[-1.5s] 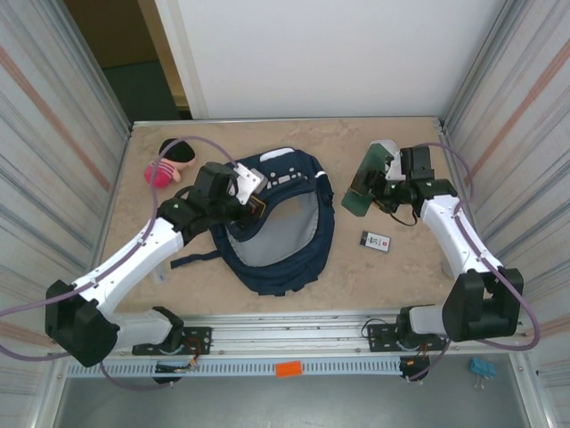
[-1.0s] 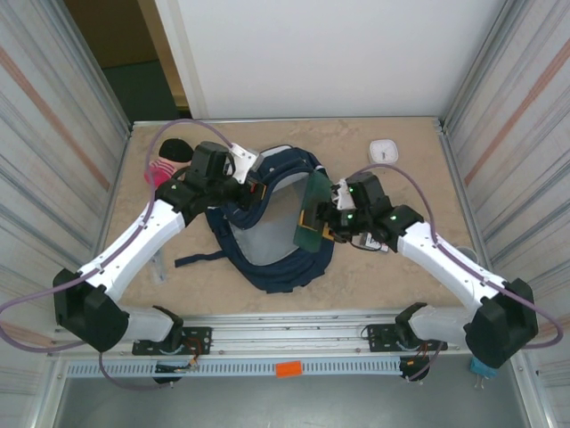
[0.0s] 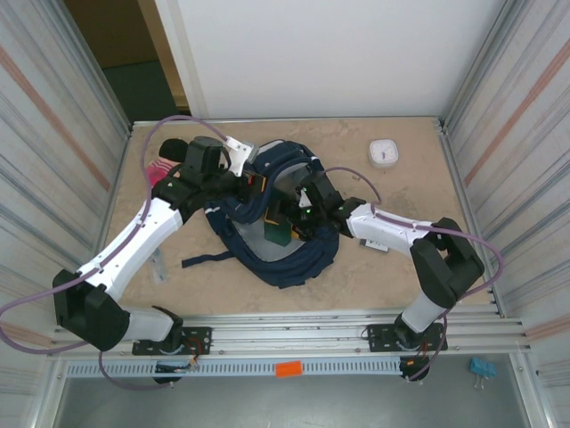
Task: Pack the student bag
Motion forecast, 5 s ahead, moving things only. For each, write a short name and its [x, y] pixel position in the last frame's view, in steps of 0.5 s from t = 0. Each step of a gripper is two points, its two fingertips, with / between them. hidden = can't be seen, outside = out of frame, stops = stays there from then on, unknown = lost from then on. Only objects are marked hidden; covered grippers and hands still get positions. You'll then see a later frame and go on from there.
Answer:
green notebook: [281, 216] [270, 221] [259, 226] [254, 227] [251, 222] [246, 211] [244, 208] stops
robot's left gripper: [264, 179]/[265, 179] [264, 179]/[265, 179] [264, 177]/[265, 178] [259, 174]/[260, 174] [259, 173]/[260, 174] [259, 173]/[260, 173] [257, 179]/[257, 179] [256, 180]/[257, 180] [255, 181]/[256, 181] [250, 181]/[251, 182] [250, 188]/[251, 188]
robot's right gripper: [266, 217]/[283, 229] [273, 215]/[286, 224] [260, 216]/[268, 221] [268, 231]/[279, 238] [259, 242]/[266, 247] [252, 218]/[260, 224] [315, 212]/[331, 223] [372, 221]/[390, 233] [370, 239]/[387, 250] [367, 225]/[386, 237] [367, 221]/[385, 231]

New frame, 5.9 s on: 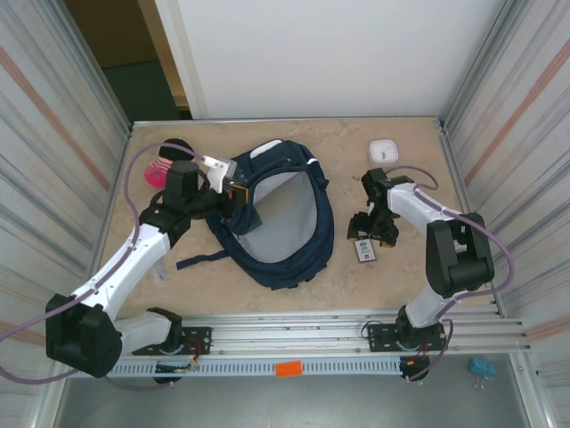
small black and white eraser: [364, 248] [364, 248] [365, 248] [359, 237] [320, 218] [285, 212] [270, 213] hidden hidden hidden hidden
robot's left gripper: [249, 190]/[249, 191] [248, 191]/[248, 191] [248, 191]/[248, 191] [248, 191]/[248, 191] [248, 187]/[249, 187] [249, 185]/[250, 185] [255, 191]/[255, 191] [277, 209]/[279, 210] [249, 193]/[262, 199] [212, 204]/[225, 214] [220, 221]/[228, 235]
robot's right gripper: [355, 238]/[379, 243] [351, 246]/[374, 246] [354, 246]/[371, 246] [355, 234]/[371, 236] [314, 204]/[329, 210] [278, 199]/[291, 208] [290, 187]/[304, 200] [299, 205]/[313, 216] [281, 214]/[290, 222] [290, 198]/[293, 201] [291, 196]/[293, 199]

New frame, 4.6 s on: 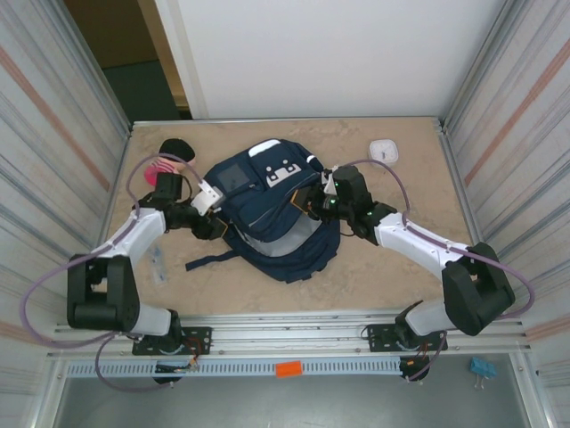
robot's left gripper: [214, 213]/[226, 226] [222, 220]/[228, 233] [229, 222]/[229, 223] [230, 223]/[230, 224] [241, 237]/[241, 238] [212, 216]/[224, 227] [213, 213]/[225, 227] [222, 210]/[227, 219] [228, 220]/[228, 220] [232, 227]/[232, 227] [212, 208]/[223, 221]
robot's right gripper: [291, 197]/[294, 200] [291, 196]/[293, 199] [289, 195]/[294, 200] [281, 220]/[286, 226] [277, 220]/[278, 222] [284, 208]/[285, 210] [286, 198]/[287, 200] [286, 198]/[287, 200] [287, 200]/[288, 202] [289, 203]/[289, 204] [292, 195]/[293, 197]

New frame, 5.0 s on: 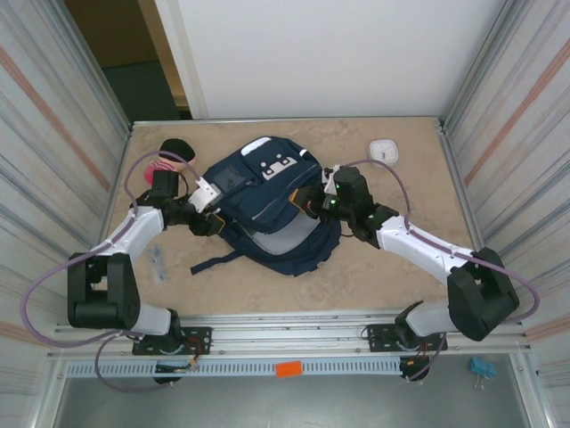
navy blue backpack: [274, 205] [276, 205] [276, 205] [276, 205] [276, 205] [279, 205] [285, 204] [292, 203] [289, 206] [284, 211] [285, 211]
robot's left gripper: [212, 208]/[223, 221] [225, 213]/[233, 230] [231, 215]/[236, 225] [234, 218]/[238, 226] [242, 229]/[242, 229] [230, 224]/[235, 230] [222, 190]/[232, 212] [249, 197]/[249, 219] [252, 215]/[252, 217] [250, 232]/[251, 233] [262, 236]/[263, 237]
robot's right gripper: [292, 196]/[293, 197] [293, 196]/[294, 197] [293, 196]/[294, 197] [293, 195]/[295, 197] [294, 198]/[295, 199] [295, 200]/[296, 201] [316, 195]/[317, 196] [320, 196]/[321, 198] [333, 191]/[334, 192] [350, 175]/[361, 184] [296, 217]/[307, 217]

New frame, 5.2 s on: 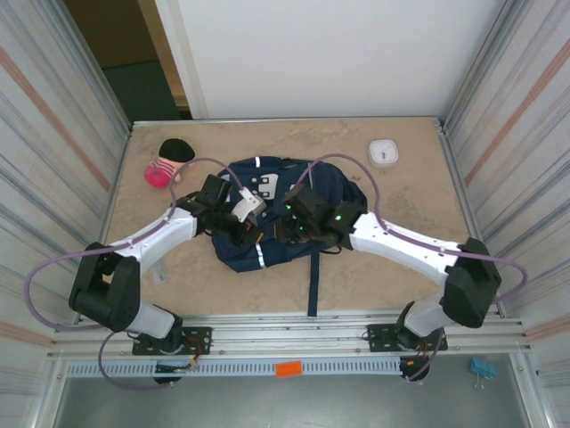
navy blue backpack: [286, 210] [287, 210] [281, 209] [267, 206] [266, 207] [265, 207] [263, 207] [258, 207] stops
robot's left gripper: [262, 235]/[263, 236] [262, 233]/[263, 234] [256, 230]/[257, 231] [241, 225]/[242, 226] [221, 230]/[239, 229] [241, 245]/[251, 228] [254, 235]/[259, 222] [246, 230]/[248, 228] [220, 211]/[222, 209] [214, 199]/[223, 191] [238, 241]/[246, 229]
robot's right gripper: [279, 228]/[290, 228] [275, 227]/[281, 227] [288, 222]/[289, 222] [317, 217]/[318, 217] [312, 226]/[313, 226] [309, 228]/[310, 228] [309, 228]/[310, 228] [307, 234]/[308, 233] [289, 242]/[290, 242] [269, 250]/[270, 250] [267, 251]/[267, 251]

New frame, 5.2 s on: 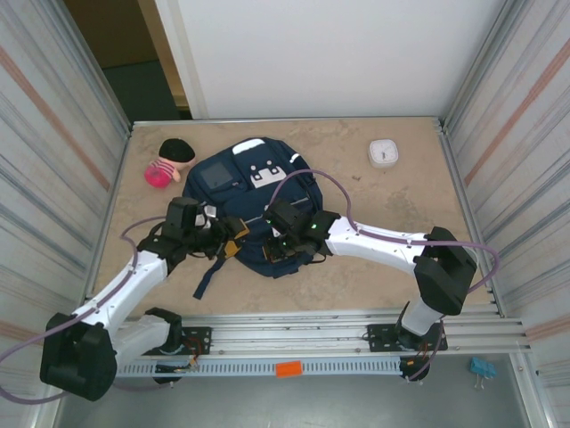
navy blue backpack: [256, 204] [254, 205] [252, 205] [242, 208] [243, 210] [243, 210] [244, 211] [247, 218] [248, 222] [250, 222] [255, 220]
robot's left gripper: [242, 243]/[249, 230] [248, 242]/[253, 233] [236, 234]/[237, 234] [205, 224]/[207, 221] [217, 215]/[231, 227] [252, 226]/[258, 248] [266, 238]/[266, 238] [257, 241]/[257, 242] [255, 246]/[255, 246] [255, 247]/[255, 248] [250, 224]/[259, 250]
robot's right gripper: [267, 251]/[267, 251] [266, 251]/[267, 250] [287, 237]/[287, 237] [286, 233]/[287, 233] [284, 238]/[285, 238] [282, 238]/[282, 238] [285, 238]/[285, 238] [301, 222]/[302, 222] [301, 208]/[302, 208] [302, 207]/[303, 207] [313, 182]/[327, 181]

